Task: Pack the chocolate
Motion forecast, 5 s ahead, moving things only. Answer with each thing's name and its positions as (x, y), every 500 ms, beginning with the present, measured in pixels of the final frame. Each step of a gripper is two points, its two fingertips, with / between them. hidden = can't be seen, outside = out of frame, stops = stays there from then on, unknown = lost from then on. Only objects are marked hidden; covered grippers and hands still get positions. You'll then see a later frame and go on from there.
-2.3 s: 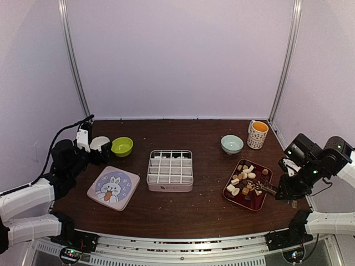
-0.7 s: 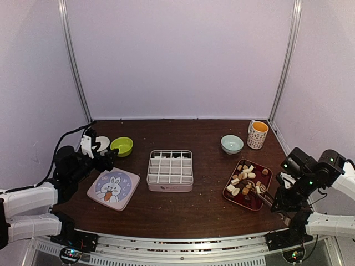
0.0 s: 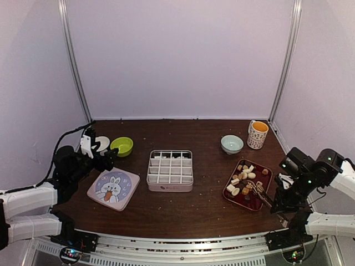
metal tongs: (268, 202) (270, 195) (270, 185) (256, 173) (222, 153) (185, 149) (175, 151) (173, 153) (173, 155) (172, 153) (166, 148)
white chocolate piece: (258, 189) (252, 188) (251, 178) (236, 166) (199, 144) (164, 140) (155, 143) (153, 146) (156, 154) stops
robot's left gripper: (100, 143)/(118, 149) (100, 143)/(118, 149) (101, 144)/(118, 150) (102, 144)/(119, 150) (102, 144)/(119, 150) (102, 144)/(119, 150) (102, 144)/(119, 150) (102, 144)/(119, 150) (101, 143)/(118, 150) (100, 144)/(117, 148) (113, 143)/(123, 137)
robot's right gripper: (271, 212)/(276, 212) (272, 198)/(277, 199) (274, 188)/(278, 189) (263, 180)/(267, 181) (229, 157)/(233, 158) (190, 153)/(193, 154) (179, 156)/(182, 157) (177, 158)/(180, 159) (177, 160)/(181, 161) (176, 159)/(180, 160) (169, 154)/(173, 154)

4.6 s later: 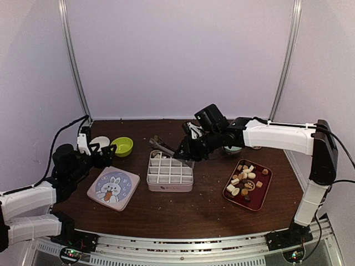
metal tongs: (171, 152) (164, 146) (159, 145) (156, 149) (155, 153) (154, 154) stops
robot's left gripper: (99, 145)/(116, 146) (121, 143)/(128, 135) (138, 149)/(143, 134) (144, 149)/(147, 134) (146, 147)/(148, 137) (147, 145)/(148, 140) (146, 146)/(147, 142) stops
robot's right gripper: (174, 157)/(179, 158) (168, 152)/(172, 153) (163, 154)/(167, 154) (159, 157)/(163, 156) (159, 163)/(163, 161) (159, 163)/(163, 161) (159, 164)/(165, 159) (155, 168)/(166, 159) (156, 165)/(163, 160) (156, 167)/(163, 161) (157, 166)/(161, 162)

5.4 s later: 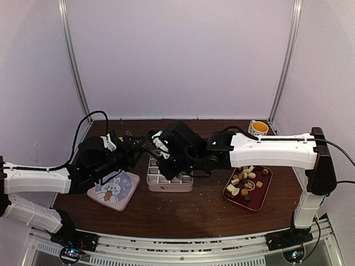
metal tongs: (153, 155) (176, 146) (216, 160) (249, 175) (267, 189) (265, 202) (265, 203) (263, 202) (261, 200) (262, 197) (263, 196)
caramel-coloured chocolate cube: (244, 192) (244, 192) (244, 192) (244, 192) (244, 192) (244, 192) (244, 192) (244, 191) (243, 190) (242, 185) (243, 188)
robot's left gripper: (143, 149)/(145, 138) (122, 150)/(128, 137) (106, 144)/(123, 142) (119, 136)/(139, 142) (124, 140)/(143, 149) (125, 139)/(144, 149) stops
robot's right gripper: (159, 164)/(162, 162) (177, 155)/(181, 153) (218, 171)/(225, 168) (252, 186)/(260, 184) (270, 198)/(277, 197) (267, 212)/(275, 211) (266, 214)/(274, 212) (263, 212)/(270, 211) (262, 210)/(268, 209) (264, 203)/(270, 202) (263, 205)/(272, 203)

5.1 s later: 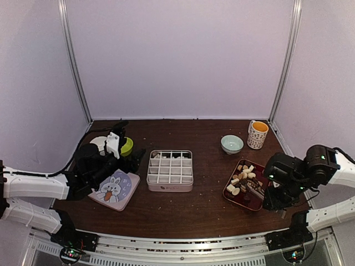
metal tongs: (263, 196) (262, 199) (260, 199) (260, 193) (250, 186) (229, 176) (211, 171) (202, 169) (202, 169) (203, 169) (216, 174)
caramel-coloured chocolate cube: (243, 189) (244, 189) (246, 188) (244, 180) (233, 172) (210, 162) (194, 157) (186, 155) hidden hidden hidden
robot's right gripper: (264, 206)/(272, 204) (262, 209)/(271, 207) (261, 209)/(268, 207) (260, 202)/(266, 201) (257, 195)/(262, 193) (229, 183)/(235, 182) (206, 178)/(212, 177) (203, 178)/(209, 176) (204, 178)/(210, 176) (204, 177)/(211, 175) (218, 178)/(225, 175)

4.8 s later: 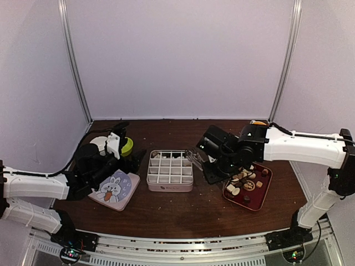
metal tongs: (204, 169) (231, 181) (258, 192) (260, 194) (261, 197) (262, 198) (262, 196) (262, 193) (261, 188) (260, 183) (236, 170)
brown chocolate piece: (245, 182) (245, 182) (245, 182) (245, 182) (245, 182) (245, 182) (245, 181) (246, 180) (244, 175) (242, 169) (226, 169)
robot's right gripper: (206, 177)/(213, 175) (239, 187)/(246, 185) (261, 202)/(267, 201) (266, 206)/(273, 205) (262, 205)/(269, 204) (263, 206)/(270, 205) (263, 205)/(270, 204) (262, 203)/(268, 202) (264, 195)/(269, 194) (262, 192)/(267, 191) (241, 176)/(245, 176)

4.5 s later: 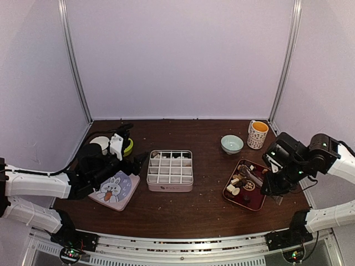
metal tongs: (260, 183) (234, 169) (216, 161) (239, 164) (259, 166) (261, 164) stops
brown chocolate piece: (242, 168) (225, 169) hidden hidden (241, 158) stops
robot's left gripper: (130, 142)/(148, 153) (130, 142)/(148, 153) (131, 142)/(148, 153) (131, 141)/(148, 153) (131, 141)/(148, 153) (132, 142)/(149, 153) (132, 142)/(149, 154) (133, 141)/(150, 153) (134, 141)/(151, 154) (134, 142)/(151, 155) (147, 144)/(161, 158)
robot's right gripper: (262, 191)/(266, 191) (239, 175)/(243, 175) (210, 169)/(215, 168) (242, 172)/(247, 172) (259, 173)/(264, 173) (262, 170)/(267, 170) (260, 169)/(265, 169) (261, 169)/(266, 169) (261, 170)/(265, 170) (260, 172)/(264, 172) (260, 174)/(264, 174)

